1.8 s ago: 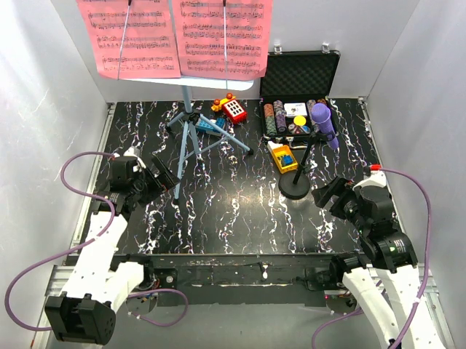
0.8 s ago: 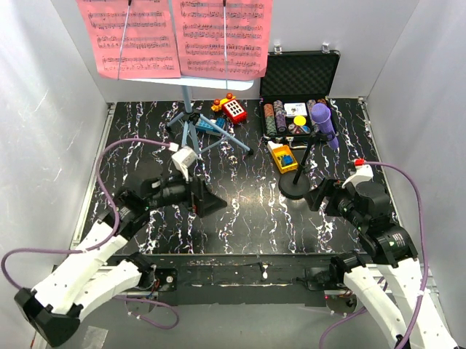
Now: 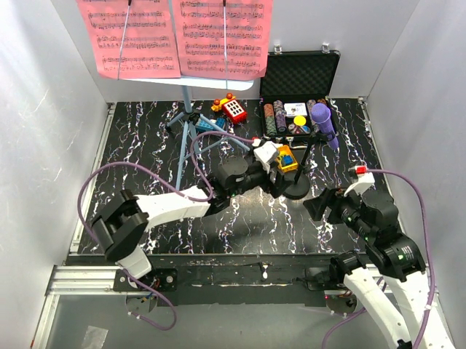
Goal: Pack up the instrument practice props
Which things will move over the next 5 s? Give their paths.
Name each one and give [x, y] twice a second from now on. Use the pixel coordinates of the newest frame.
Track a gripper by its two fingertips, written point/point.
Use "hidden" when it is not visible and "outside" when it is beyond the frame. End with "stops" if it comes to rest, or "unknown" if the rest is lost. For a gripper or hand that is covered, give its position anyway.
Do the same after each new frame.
purple toy microphone: [325, 124] [325, 124] [325, 124] [325, 124] [325, 124] [325, 124] [322, 125] [307, 130] [263, 141] [227, 153] [223, 157]
black microphone stand with round base: [299, 173] [299, 173] [299, 173] [299, 173] [299, 173] [299, 173] [299, 173] [286, 177] [250, 189] [227, 201] [224, 204]
robot's left gripper: [278, 163]/[293, 179] [294, 143]/[307, 157] [306, 143]/[315, 156] [314, 141]/[319, 149] [312, 149]/[316, 158] [312, 148]/[317, 157] [316, 148]/[318, 151] [301, 153]/[303, 156] [255, 166]/[258, 169] [227, 177]/[230, 179] [225, 179]/[228, 181]
robot's right gripper: [304, 201]/[323, 200] [305, 213]/[322, 207] [304, 213]/[321, 207] [304, 212]/[321, 206] [304, 212]/[321, 206] [304, 211]/[320, 206] [304, 211]/[320, 206] [302, 211]/[319, 205] [296, 208]/[311, 203] [280, 204]/[292, 200] [253, 211]/[264, 205]

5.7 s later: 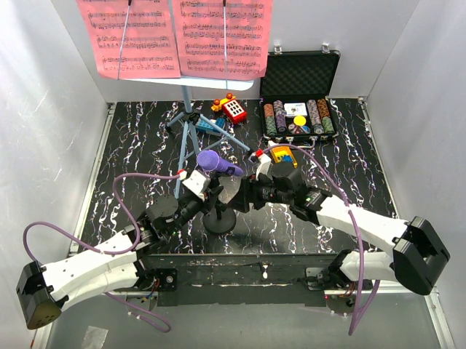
purple toy microphone: [218, 164] [214, 161] [211, 159] [213, 159] [216, 161] [215, 162] [214, 163] [215, 164] [220, 164] [225, 162] [228, 160]
robot's right gripper: [227, 204]/[238, 199] [220, 206]/[229, 201] [217, 202]/[225, 197] [218, 202]/[222, 200] [219, 206]/[222, 204] [219, 205]/[219, 205] [220, 201]/[220, 201] [222, 199]/[222, 199] [234, 216]/[246, 198] [242, 205]/[257, 197] [228, 209]/[237, 212]

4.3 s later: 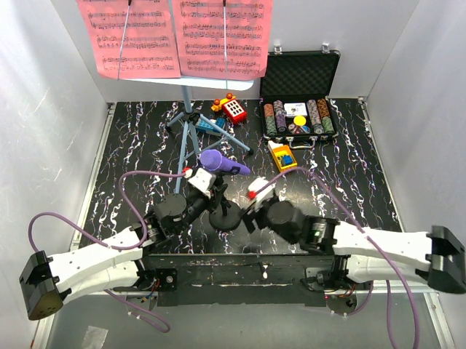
purple toy microphone: [223, 163] [227, 161] [229, 160] [229, 160] [231, 162] [235, 162] [239, 163] [240, 163] [240, 165] [244, 165] [247, 165]
black microphone stand with round base: [224, 206] [225, 205] [226, 205] [226, 205] [227, 207] [231, 207] [235, 207] [238, 207] [241, 208] stops
robot's left gripper: [224, 182]/[227, 184] [228, 180]/[231, 182] [228, 180]/[232, 182] [228, 181]/[232, 183] [230, 182]/[233, 185] [234, 182]/[237, 184] [238, 182]/[241, 184] [239, 183]/[242, 185] [242, 184]/[245, 186] [243, 184]/[246, 186] [246, 184]/[249, 187]
robot's right gripper: [239, 212]/[255, 197] [230, 213]/[241, 211] [226, 203]/[232, 208] [227, 203]/[228, 207] [228, 206]/[230, 208] [233, 206]/[237, 206] [239, 206]/[244, 202] [242, 204]/[247, 199] [247, 211]/[262, 193] [257, 204]/[272, 199] [246, 208]/[252, 207]

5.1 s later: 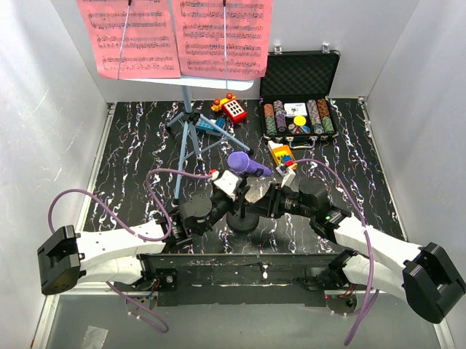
purple toy microphone: [248, 165] [252, 169] [252, 173] [254, 177] [254, 179] [253, 179] [253, 179] [252, 182] [251, 186] stops
robot's left gripper: [246, 184]/[249, 187] [247, 188]/[250, 190] [250, 192]/[252, 194] [243, 197]/[250, 202] [230, 197]/[245, 208] [238, 191]/[254, 204] [247, 188]/[255, 195] [252, 187]/[257, 191] [246, 197]/[250, 201] stops
robot's right gripper: [247, 208]/[250, 208] [251, 207]/[251, 207] [256, 206]/[263, 203] [264, 210]/[273, 206] [268, 211]/[278, 206] [270, 210]/[280, 205] [271, 211]/[281, 206] [271, 211]/[281, 206] [272, 210]/[283, 204] [269, 201]/[280, 193] [255, 204]/[266, 187]

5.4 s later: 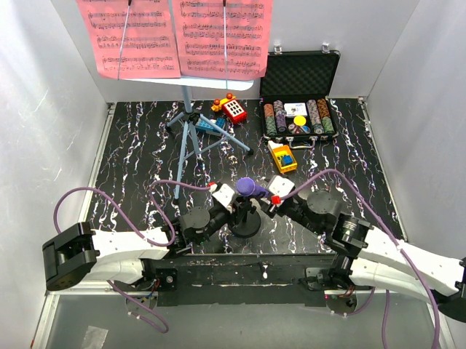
purple toy microphone: [252, 189] [252, 189] [251, 188] [254, 186] [279, 166] [288, 166] [294, 169] [299, 173] [300, 177] [299, 180] [298, 181]
black microphone stand with round base: [245, 217] [245, 217] [245, 217] [246, 217] [247, 217] [243, 217] [238, 216] [233, 215] stops
robot's left gripper: [247, 199]/[252, 203] [248, 199]/[253, 204] [247, 199]/[252, 203] [248, 199]/[253, 203] [247, 200]/[251, 204] [232, 200]/[237, 204] [225, 198]/[231, 201] [225, 197]/[239, 206] [214, 211]/[227, 220] [225, 214]/[237, 223] [232, 208]/[237, 212]
robot's right gripper: [254, 196]/[264, 180] [249, 195]/[258, 180] [247, 191]/[253, 181] [252, 188]/[258, 179] [276, 164]/[286, 157] [290, 163]/[301, 157] [291, 174]/[301, 169] [292, 177]/[302, 171] [294, 180]/[304, 174] stops

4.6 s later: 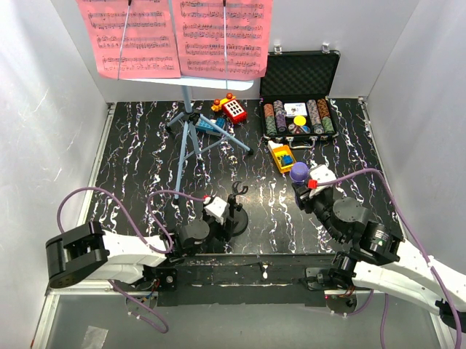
purple toy microphone: [299, 180] [298, 181] [298, 181] [297, 181] [296, 182] [294, 185] [291, 187] [287, 191] [287, 191] [287, 192] [282, 195]
black microphone stand with round base: [233, 214] [233, 214] [228, 213] [201, 208] [173, 202] [161, 184] [145, 173] [129, 166] [125, 167] [121, 168] [118, 169]
robot's left gripper: [226, 211]/[238, 219] [232, 208]/[237, 211] [234, 207]/[238, 210] [219, 201]/[222, 203] [169, 193]/[174, 193] [156, 175]/[160, 174] [139, 166]/[142, 164] [116, 155]/[119, 153] [110, 163]/[113, 162] [104, 167]/[118, 159] [94, 173]/[110, 159]
robot's right gripper: [293, 183]/[303, 177] [293, 183]/[303, 178] [292, 184]/[302, 178] [293, 184]/[303, 178] [291, 184]/[300, 179] [287, 186]/[297, 180] [284, 188]/[294, 182] [281, 191]/[290, 184] [281, 193]/[290, 186] [282, 193]/[291, 186] [276, 195]/[285, 188]

